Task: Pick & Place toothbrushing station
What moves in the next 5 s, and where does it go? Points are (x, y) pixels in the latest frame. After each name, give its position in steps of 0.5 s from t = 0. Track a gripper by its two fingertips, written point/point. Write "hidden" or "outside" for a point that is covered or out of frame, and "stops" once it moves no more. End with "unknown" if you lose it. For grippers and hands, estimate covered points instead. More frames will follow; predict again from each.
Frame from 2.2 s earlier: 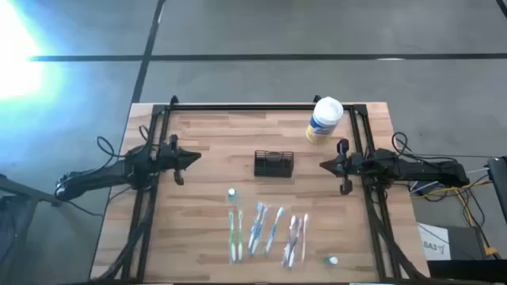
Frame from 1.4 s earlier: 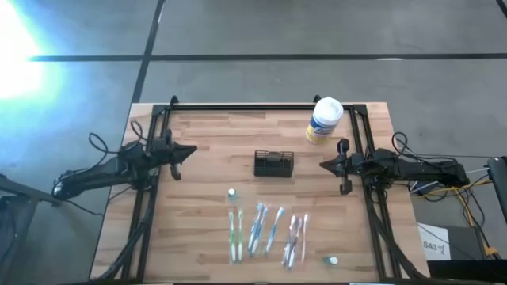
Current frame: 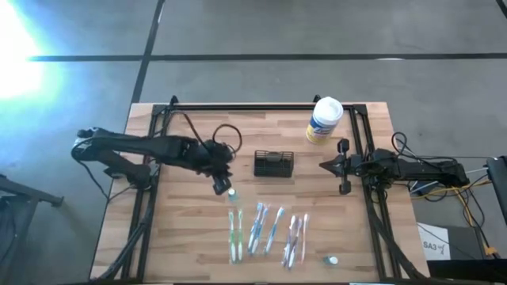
small teal bottle with white cap: (232, 196) hidden hidden hidden hidden hidden hidden hidden (236, 184) (224, 183) (215, 183)
robot's left gripper: (230, 168)/(232, 174) (231, 180)/(235, 188) (231, 186)/(236, 194) (229, 186)/(234, 195) (232, 188)/(237, 197) (231, 189)/(236, 198) (232, 190)/(235, 195) (236, 189)/(237, 194) (230, 178)/(231, 183) (213, 178)/(214, 183) (206, 177)/(206, 182)

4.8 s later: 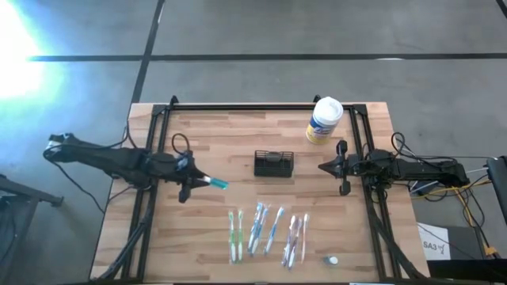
small teal bottle with white cap: (216, 183) (213, 182) (215, 178) (230, 168) (252, 161) hidden hidden hidden hidden hidden hidden
robot's left gripper: (208, 177)/(208, 182) (205, 177)/(205, 182) (208, 173)/(207, 178) (222, 161)/(223, 166) (246, 151)/(246, 157) (263, 153)/(263, 159) (265, 152)/(265, 157) (268, 154)/(267, 159) (271, 156)/(270, 162) (272, 160)/(271, 165) (271, 161)/(270, 166)

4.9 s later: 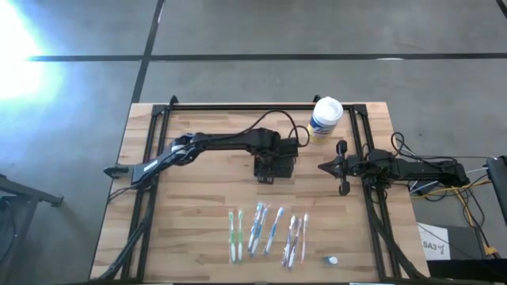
robot's left gripper: (271, 161)/(270, 166) (272, 159)/(270, 167) (272, 159)/(270, 167) (275, 156)/(273, 163) (268, 152)/(266, 160) (249, 154)/(249, 155) (210, 150)/(210, 150) (207, 157)/(207, 157) stops
robot's right gripper: (318, 167)/(318, 167) (318, 167)/(318, 167) (318, 167)/(318, 167) (318, 167)/(318, 167) (318, 167)/(318, 167) (318, 168)/(318, 168) (318, 168)/(318, 168) (318, 167)/(318, 167) (320, 172)/(320, 172) (326, 162)/(326, 162) (332, 170)/(332, 170)

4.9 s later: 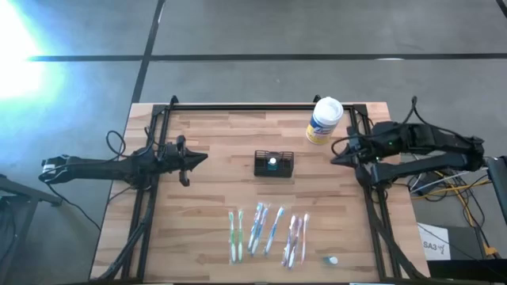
small teal bottle with white cap: (331, 260) (331, 260) hidden hidden hidden hidden hidden hidden hidden hidden (307, 242)
robot's left gripper: (206, 155)/(207, 155) (208, 159)/(209, 160) (209, 162)/(209, 163) (209, 166)/(209, 167) stops
robot's right gripper: (330, 164)/(330, 164) (335, 208)/(335, 208) (328, 241)/(328, 241) (322, 272)/(327, 262) (330, 276)/(337, 265) (332, 269)/(339, 259) (331, 268)/(337, 259) (330, 268)/(336, 258) (331, 265)/(337, 256) (333, 263)/(336, 259) (317, 251)/(319, 247)

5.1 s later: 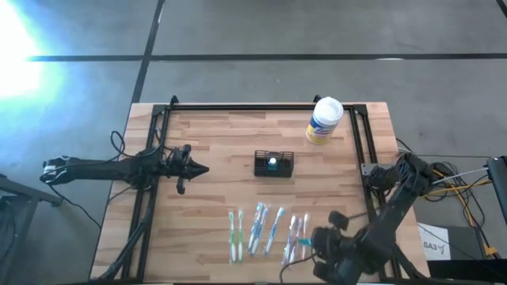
small teal bottle with white cap: (307, 242) (291, 207) (298, 195) (303, 194) (306, 187) (303, 172) (295, 158) hidden hidden hidden hidden
robot's right gripper: (312, 243)/(314, 238) (303, 207)/(303, 202) (311, 197)/(310, 192) (317, 195)/(315, 190) (317, 191)/(316, 186) (313, 169)/(314, 164) (308, 155)/(308, 150) (291, 158)/(290, 153) (281, 160)/(279, 156) (280, 161)/(278, 157) (277, 164)/(275, 160)

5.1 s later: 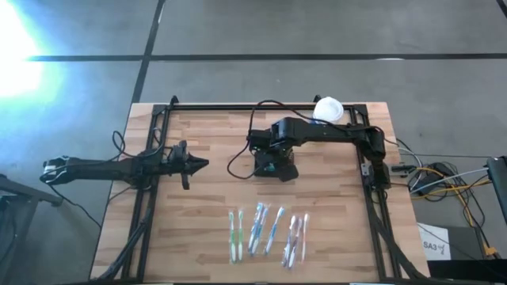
robot's right gripper: (276, 164)/(274, 160) (276, 167)/(275, 163) (275, 167)/(274, 163) (274, 167)/(273, 163) (276, 166)/(275, 162) (277, 167)/(276, 163) (275, 168)/(274, 160) (279, 162)/(277, 153) (288, 153)/(287, 144) (317, 159)/(316, 154) (325, 160)/(325, 160)

